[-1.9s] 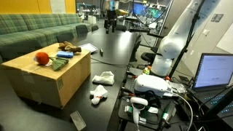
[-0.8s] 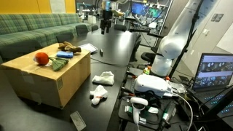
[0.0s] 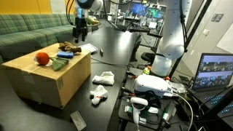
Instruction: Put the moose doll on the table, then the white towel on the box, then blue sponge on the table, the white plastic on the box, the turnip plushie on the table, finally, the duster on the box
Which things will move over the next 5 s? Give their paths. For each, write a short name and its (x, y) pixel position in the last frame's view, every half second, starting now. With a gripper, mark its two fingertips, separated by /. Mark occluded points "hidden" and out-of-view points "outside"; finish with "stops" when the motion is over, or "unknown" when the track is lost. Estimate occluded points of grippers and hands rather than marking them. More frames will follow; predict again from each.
brown moose doll: (69, 47) (69, 47) (69, 48) (69, 47) (70, 46) (72, 45) (84, 41) (101, 46) (108, 56) (107, 62) (106, 66)
gripper: (83, 41)/(77, 43) (77, 44)/(71, 46) (72, 49)/(66, 51) (73, 47)/(67, 51) (74, 49)/(71, 51) (75, 48)/(75, 49) (85, 42)/(85, 42) (103, 46)/(102, 47) (110, 58)/(109, 58) (108, 63)/(108, 63) (108, 62)/(105, 64)

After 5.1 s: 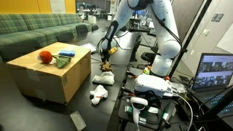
white towel: (104, 79) (104, 79) (104, 79) (104, 78) (104, 78) (104, 77) (101, 66) (97, 54) (92, 43) (76, 37) (64, 39)
gripper: (107, 61)/(105, 64) (110, 64)/(107, 68) (110, 73)/(106, 78) (108, 76)/(104, 81) (107, 77)/(104, 82) (107, 78)/(106, 81) (108, 75)/(107, 76) (104, 60)/(103, 61) (93, 42)/(92, 42) (77, 35)/(76, 35) (63, 37)/(62, 37)

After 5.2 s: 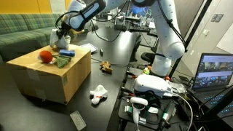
gripper: (61, 38)/(60, 39) (61, 41)/(60, 42) (62, 41)/(58, 43) (68, 36)/(62, 38) (75, 39)/(71, 41) (77, 48)/(75, 51) (78, 47)/(76, 51) (76, 45)/(75, 48) (75, 48)/(74, 51) (74, 51)/(74, 54) (73, 52)/(72, 56)

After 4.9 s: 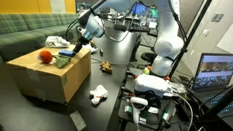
blue sponge: (66, 53) (66, 54) (65, 54) (66, 53) (72, 52) (85, 49) (98, 56) (98, 68) (98, 76) (101, 80) (102, 81)
gripper: (73, 52)/(73, 55) (70, 53)/(70, 57) (69, 53)/(68, 57) (69, 52)/(69, 55) (76, 51)/(75, 52) (89, 47)/(88, 48) (101, 54)/(101, 55) (100, 67)/(100, 68) (99, 71)/(98, 73) (99, 69)/(98, 74) (101, 77)/(100, 82)

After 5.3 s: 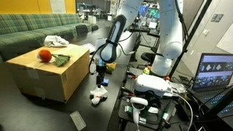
white plastic bag with red mark: (99, 94) (99, 94) (99, 94) (99, 94) (98, 94) (97, 93) (97, 92) (98, 87) (97, 71) (93, 52) (84, 41)
gripper: (102, 82)/(99, 88) (100, 85)/(97, 91) (103, 88)/(99, 95) (102, 91)/(99, 99) (100, 92)/(97, 100) (98, 92)/(95, 100) (97, 95)/(95, 99) (100, 92)/(99, 92) (99, 77)/(99, 77) (93, 56)/(93, 56) (83, 43)/(83, 43)

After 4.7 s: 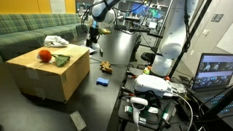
white plastic bag with red mark: (91, 45) (80, 39) (73, 45) (72, 47) (71, 48) stops
gripper: (91, 49)/(91, 49) (79, 43)/(79, 43) (71, 49)/(71, 49) (72, 52)/(72, 52) (71, 50)/(68, 51) (68, 46)/(61, 47) (60, 45)/(53, 46) (51, 45)/(43, 47) (45, 48)/(38, 51) (46, 52)/(40, 56) (46, 54)/(41, 59)

